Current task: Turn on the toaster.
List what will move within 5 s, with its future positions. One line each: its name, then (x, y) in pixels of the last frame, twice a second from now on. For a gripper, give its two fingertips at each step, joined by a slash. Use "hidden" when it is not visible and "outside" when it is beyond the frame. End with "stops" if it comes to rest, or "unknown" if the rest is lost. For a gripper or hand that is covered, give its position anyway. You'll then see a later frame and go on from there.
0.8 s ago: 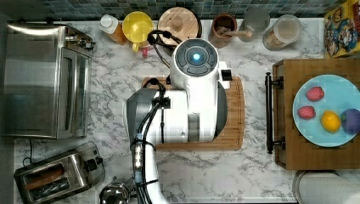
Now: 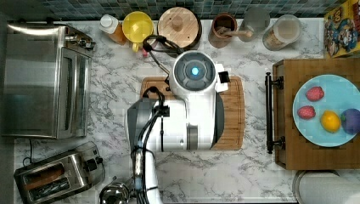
gripper: (188, 95)/(183, 92) (172, 112)/(167, 110) (141, 129)/(136, 129) (119, 149)/(114, 150) (111, 154)/(105, 155) (106, 155)/(101, 156) (100, 161)/(95, 162) (93, 162)/(88, 164) (98, 160)/(93, 162) (101, 159)/(95, 161) (101, 157)/(96, 159)

